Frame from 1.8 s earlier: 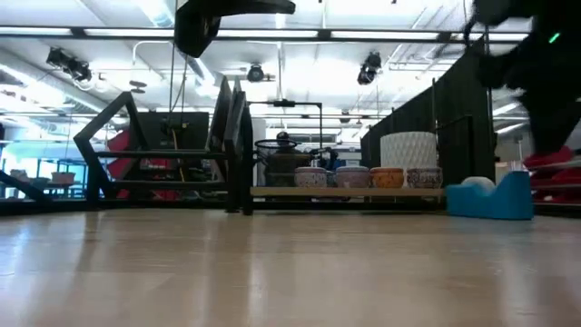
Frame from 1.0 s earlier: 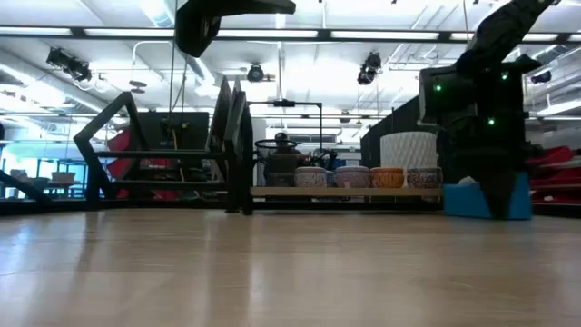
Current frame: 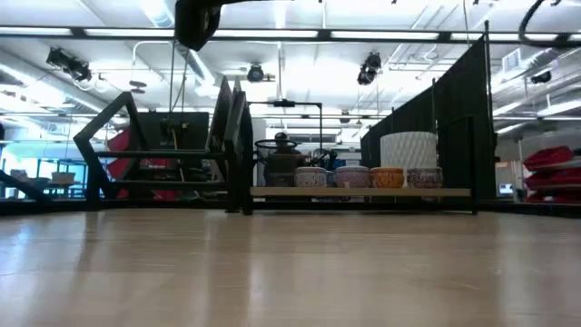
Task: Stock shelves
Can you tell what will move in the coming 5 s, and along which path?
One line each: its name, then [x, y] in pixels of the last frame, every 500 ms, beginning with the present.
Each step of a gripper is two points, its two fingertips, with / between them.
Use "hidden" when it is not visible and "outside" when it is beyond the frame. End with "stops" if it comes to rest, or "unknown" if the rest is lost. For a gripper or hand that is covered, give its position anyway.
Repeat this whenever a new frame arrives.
small brown patterned pot: [424, 178] [424, 178] [424, 178] [424, 178] [427, 178] [429, 177] [432, 167] [482, 153] hidden hidden hidden
right gripper: outside outside [438, 128]/[435, 122] [421, 171]/[432, 166] [422, 180]/[429, 174] [422, 188]/[427, 183] [426, 179]/[430, 173] [500, 166]/[481, 157] [561, 160]/[539, 145] [546, 149]/[539, 132] [407, 119]/[397, 115]

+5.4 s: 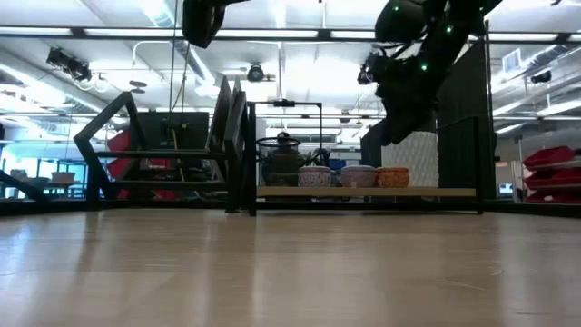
small orange pot: [392, 178] [392, 178] [392, 178] [387, 178] [378, 178] [375, 178] stops
small pink pot: [359, 177] [359, 177] [359, 177] [353, 177] [345, 178] [342, 178] [342, 178] [339, 178] stops
small white and purple pot: [314, 177] [314, 177] [314, 177] [311, 177] [305, 178] stops
wooden shelf with black frame: [366, 182] [366, 182] [366, 182] [360, 182] [352, 182] stops
left gripper: outside outside [240, 107]/[269, 116] [233, 137]/[253, 143] [235, 150]/[247, 151] [255, 119]/[265, 120] [287, 63]/[298, 64] stops
right gripper: [395, 144]/[382, 144] [409, 159]/[408, 154] [399, 124]/[393, 122] [421, 120]/[416, 116] [431, 133]/[426, 128] [405, 137]/[400, 133] [360, 132]/[357, 128] [367, 157]/[368, 152] [373, 162]/[370, 157] [368, 173]/[369, 166] [365, 185]/[372, 177]

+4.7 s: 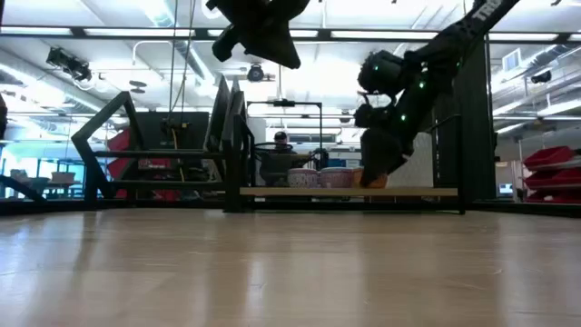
small orange pot: [369, 178] [373, 174] [488, 158] hidden hidden hidden hidden hidden hidden hidden hidden
large white textured planter: [405, 160] [405, 160] [405, 160] [405, 160] [405, 160] [405, 160] [405, 160] [405, 159] [407, 146] [411, 115] [415, 84]
left gripper: [289, 65]/[299, 67] [289, 65]/[299, 67] [295, 60]/[304, 59] [300, 57]/[309, 53] [301, 56]/[309, 52] [303, 52]/[311, 49] [305, 51]/[313, 48] [307, 52]/[315, 49] [309, 55]/[317, 51] outside outside
right gripper: [363, 187]/[370, 179] [366, 183]/[373, 175] [485, 165]/[476, 157] [579, 161]/[564, 154] [567, 160]/[558, 153] [500, 115]/[497, 108] [430, 130]/[434, 127] [388, 144]/[395, 142] [398, 134]/[402, 129] [421, 90]/[422, 84] [444, 47]/[442, 39]

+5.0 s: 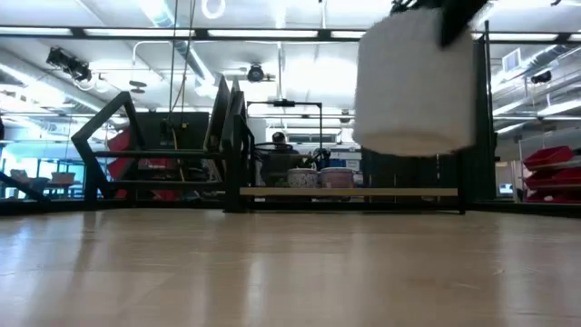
large white textured planter: [415, 84] [501, 124] [571, 157] [576, 161] stops
small pink pot: [337, 178] [337, 178] [337, 178] [337, 178] [337, 178] [336, 178] [335, 178] [334, 178] [331, 178] [316, 176] [315, 176]
right gripper: [444, 47]/[442, 39] [520, 83]/[514, 75] [579, 110]/[572, 103] [579, 105]/[575, 95] [499, 89]/[494, 81] [367, 89]/[363, 86] [343, 139]/[346, 135] [324, 179]/[333, 174] [328, 173]/[337, 169] [336, 154]/[344, 151] [325, 163]/[333, 160]

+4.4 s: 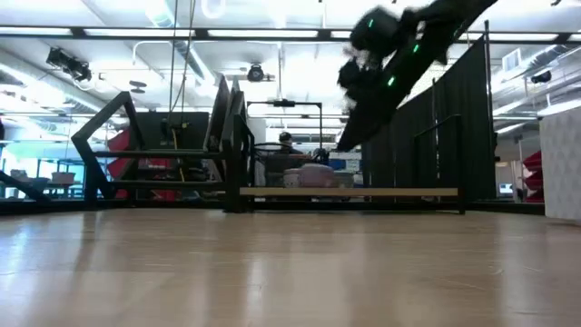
small pink pot: [317, 176] [315, 176] [314, 176] [313, 176] [317, 176] [338, 161] [418, 176] [556, 186] [572, 204] [578, 212] [578, 212]
right gripper: [339, 152]/[347, 150] [327, 161]/[335, 158] [315, 171]/[323, 166] [305, 179]/[314, 173] [303, 180]/[313, 174] [324, 163]/[335, 157] [415, 179]/[420, 163] [549, 175]/[517, 170] [519, 168]/[505, 161] [406, 100]/[401, 88] [333, 102]/[327, 92]

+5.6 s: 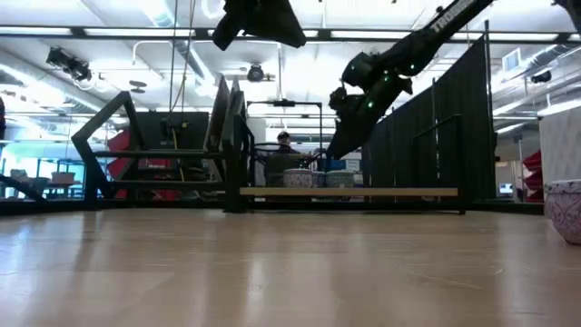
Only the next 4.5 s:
small green patterned pot: [340, 180] [341, 180] [351, 178] [358, 132] [436, 135] [481, 160] [512, 187] [537, 209] stops
small light blue pot: [313, 179] [313, 179] [313, 179] [313, 179] [313, 179] [313, 179] [313, 179] [313, 179] [313, 179] [333, 179]
left gripper: [297, 47]/[305, 44] [298, 45]/[308, 40] [298, 45]/[308, 40] [298, 45]/[308, 40] [297, 40]/[308, 33] [297, 29]/[307, 23] [297, 17]/[306, 12] outside outside outside
right gripper: [335, 160]/[327, 157] [331, 185]/[341, 179] [346, 187]/[353, 180] [358, 138]/[363, 130] [455, 145]/[443, 130] [434, 134]/[419, 120] [378, 114]/[365, 105] [329, 110]/[313, 105] [325, 167]/[302, 168] [336, 155]/[319, 157]

